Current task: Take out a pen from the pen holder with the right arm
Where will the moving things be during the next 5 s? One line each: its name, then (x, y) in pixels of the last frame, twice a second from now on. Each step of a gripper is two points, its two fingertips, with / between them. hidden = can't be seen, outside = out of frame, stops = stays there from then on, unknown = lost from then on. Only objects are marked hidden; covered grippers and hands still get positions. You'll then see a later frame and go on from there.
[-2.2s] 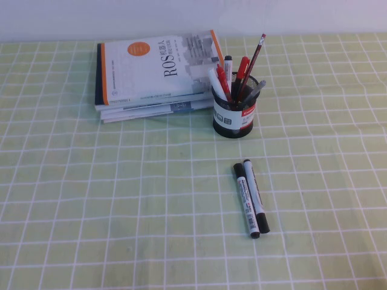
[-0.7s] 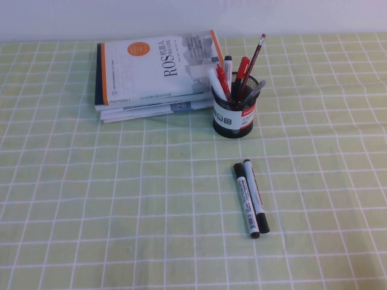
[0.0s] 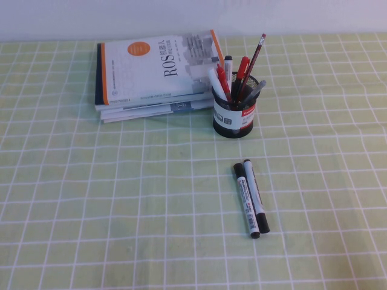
black robot gripper: outside outside (368, 192)/(371, 179) (286, 173)/(288, 158) (265, 135)/(269, 115) (265, 94)/(272, 68) (245, 68)/(252, 42) (243, 68)/(250, 41) (242, 56)/(250, 33) (238, 53)/(250, 33) (234, 52)/(249, 37)

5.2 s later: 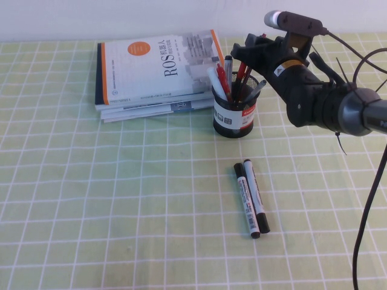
red pencil with eraser: (247, 79) (246, 76) (249, 51) (261, 61) (266, 113) (241, 185) (230, 197) (234, 197) (226, 200) stops
black robot gripper: (233, 52)/(249, 38) (232, 51)/(250, 37) (235, 17)/(252, 3) (238, 13)/(250, 2) (226, 52)/(237, 49) (195, 123)/(212, 133) (189, 140)/(210, 153) (194, 142)/(215, 155) (195, 144)/(214, 157) (208, 132)/(228, 143) (301, 172)/(308, 159)

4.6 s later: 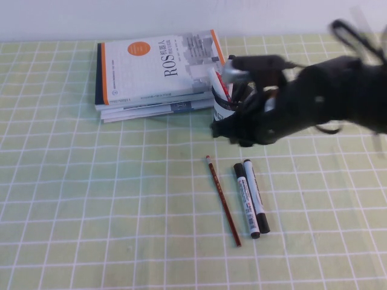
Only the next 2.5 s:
black robot gripper: (212, 129)/(232, 140) (314, 183)/(322, 179) (366, 227)/(377, 257) outside outside outside

